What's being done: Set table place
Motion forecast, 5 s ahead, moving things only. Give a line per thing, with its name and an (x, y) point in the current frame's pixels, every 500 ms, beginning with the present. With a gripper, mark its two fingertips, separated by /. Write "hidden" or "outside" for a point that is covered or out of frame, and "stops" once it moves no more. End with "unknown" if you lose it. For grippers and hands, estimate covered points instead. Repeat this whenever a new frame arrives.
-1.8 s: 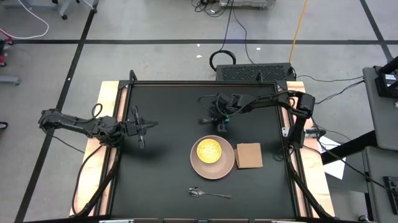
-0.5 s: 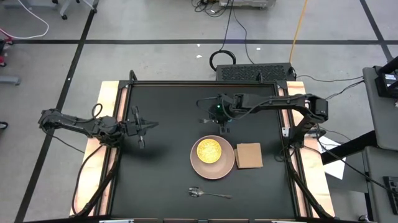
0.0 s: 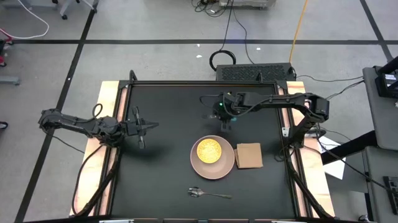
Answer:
fork with blue handle: (217, 118) (215, 115) (210, 116) (203, 120) (193, 125) (183, 130) (200, 130) (218, 128) (230, 136) (236, 142) (230, 143)
left gripper: (159, 123)/(159, 125) (159, 123)/(159, 125) (158, 122)/(158, 123) (156, 118)/(156, 119) (151, 109)/(151, 110) (146, 100)/(147, 101) stops
right gripper: (219, 117)/(220, 120) (216, 114)/(216, 116) (211, 117)/(211, 119) (204, 121)/(204, 123) (194, 125)/(193, 128) (183, 130)/(183, 132) (201, 130)/(201, 132) (219, 128)/(218, 130) (231, 136)/(229, 138) (237, 142)/(235, 144) (230, 143)/(229, 145)

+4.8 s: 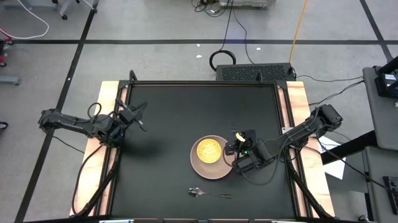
fork with blue handle: (236, 144) (220, 142) (205, 141) (188, 144) (183, 147) (184, 143) (189, 122) (194, 115) (206, 111) (214, 110) (218, 113)
right gripper: (236, 144)/(235, 146) (221, 142)/(220, 144) (206, 142)/(205, 144) (188, 144)/(188, 146) (183, 146)/(182, 147) (184, 142)/(183, 143) (189, 121)/(188, 124) (194, 114)/(194, 117) (207, 111)/(206, 113) (215, 111)/(213, 113) (219, 114)/(217, 115)

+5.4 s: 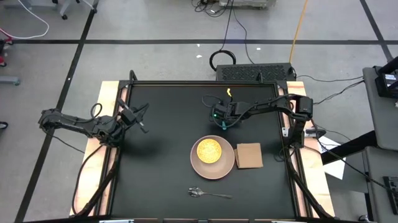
left gripper: (148, 103)/(149, 104) (148, 103)/(150, 104) (149, 103)/(150, 105) (149, 103)/(150, 105) (149, 103)/(150, 105) (154, 111)/(154, 112) (154, 112)/(155, 114) (155, 113)/(155, 115) (156, 113)/(157, 114) (168, 112)/(169, 113) (192, 110)/(192, 111)
right gripper: (222, 116)/(220, 117) (222, 115)/(217, 117) (221, 112)/(214, 116) (216, 103)/(215, 107) (234, 118)/(233, 120) (235, 130)/(235, 132) (237, 132)/(237, 134) stops

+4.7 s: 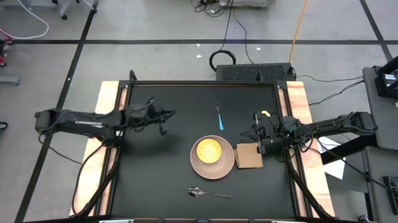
left gripper: (175, 111)/(176, 112) (202, 110)/(202, 111) (210, 108)/(209, 109) (212, 94)/(210, 95) (214, 93)/(209, 95) (217, 100)/(211, 103) (221, 110)/(214, 114) (222, 111)/(215, 115) (223, 109)/(215, 113) (223, 107)/(216, 111) (205, 102)/(200, 105)

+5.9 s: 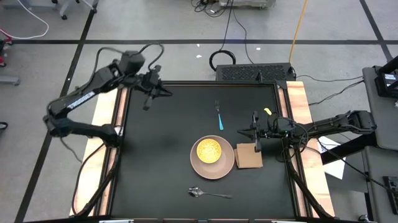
left gripper: (173, 94)/(172, 95) (172, 104)/(172, 105) (171, 114)/(171, 115) (169, 119)/(169, 120) (164, 119)/(164, 121) (164, 128)/(164, 130) (163, 129)/(163, 130) (162, 131)/(162, 132) (162, 133)/(162, 134) (162, 135)/(161, 136) (161, 136)/(161, 137)
right gripper: (237, 130)/(237, 131) (237, 130)/(237, 131) (237, 130)/(237, 131) (237, 130)/(237, 131) (237, 130)/(237, 131) (237, 130)/(237, 131) (236, 131)/(236, 132) (232, 130)/(232, 132) (233, 126)/(230, 131) (233, 126)/(229, 136) (231, 133)/(227, 144)

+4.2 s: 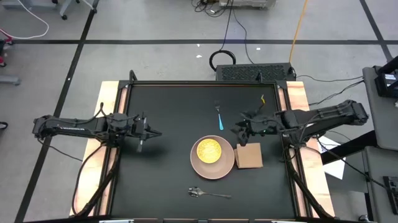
yellow patterned cup: (209, 151) (209, 151) (209, 151) (209, 151) (209, 151) (208, 152) (206, 157) (206, 159) (204, 157) (202, 154) (200, 151)
right gripper: (235, 124)/(231, 130) (232, 128)/(228, 140) (230, 135)/(226, 147) (229, 137)/(226, 148) (228, 142)/(225, 150) (227, 146)/(225, 150) (226, 150)/(224, 153) (225, 150)/(224, 153) (224, 146)/(222, 149) (222, 143)/(220, 147) (220, 140)/(218, 143)

